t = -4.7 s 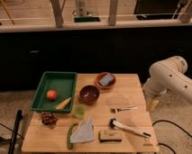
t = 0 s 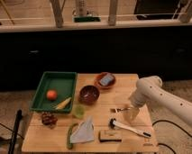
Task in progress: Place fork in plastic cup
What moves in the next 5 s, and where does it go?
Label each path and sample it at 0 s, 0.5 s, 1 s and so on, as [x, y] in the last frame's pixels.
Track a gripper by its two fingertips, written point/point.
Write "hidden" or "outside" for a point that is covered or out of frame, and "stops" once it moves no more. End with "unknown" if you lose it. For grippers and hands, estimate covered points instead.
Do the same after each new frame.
metal fork: [123, 110] [123, 110] [123, 110] [123, 110] [123, 110] [123, 110] [123, 111] [123, 111] [123, 108] [123, 106] [123, 104]
robot's right gripper: [131, 119]/[129, 101] [131, 119]/[130, 102] [132, 120]/[130, 103] [129, 120]/[124, 102] [128, 120]/[122, 103] [124, 118]/[120, 108] [122, 113]/[122, 112] [121, 113]/[121, 112] [122, 110]/[121, 109] [124, 103]/[123, 102] [123, 105]/[123, 104]

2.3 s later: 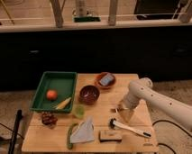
metal fork: [123, 110] [123, 111] [123, 111] [123, 109] [123, 107] [123, 105] [123, 102] [119, 102] [115, 102] [112, 102] [108, 101]
robot's right gripper: [126, 119]/[120, 105] [123, 114]/[121, 110] [121, 113]/[121, 112] [121, 113]/[121, 112] [123, 105]/[123, 104] [123, 103]/[122, 102] [122, 104]/[121, 103] [119, 105]/[118, 104] [115, 105]/[115, 104] [110, 104]/[110, 103] [106, 103]/[105, 102]

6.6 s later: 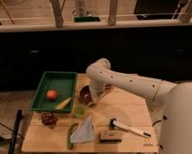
metal fork: [95, 101] [94, 101] [94, 101] [90, 96] [81, 98] [77, 101] [76, 104] [76, 105] [77, 106] [78, 106] [80, 106]
robot's right gripper: [94, 103]/[94, 102] [94, 103]/[93, 102] [94, 102]/[93, 101] [90, 99]/[90, 98] [80, 100]/[79, 100] [75, 104]/[73, 104] [74, 107]/[73, 106] [75, 108]/[74, 107] [78, 110]/[71, 108] [85, 111]/[66, 105] [86, 112]/[66, 106]

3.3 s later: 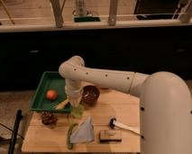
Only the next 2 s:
metal fork: [76, 105] [76, 106] [78, 106] [79, 107] [81, 105]
robot's right gripper: [75, 107]/[74, 107] [76, 109]/[73, 108] [82, 111]/[68, 106] [86, 112]/[66, 106] [86, 112]/[66, 106]

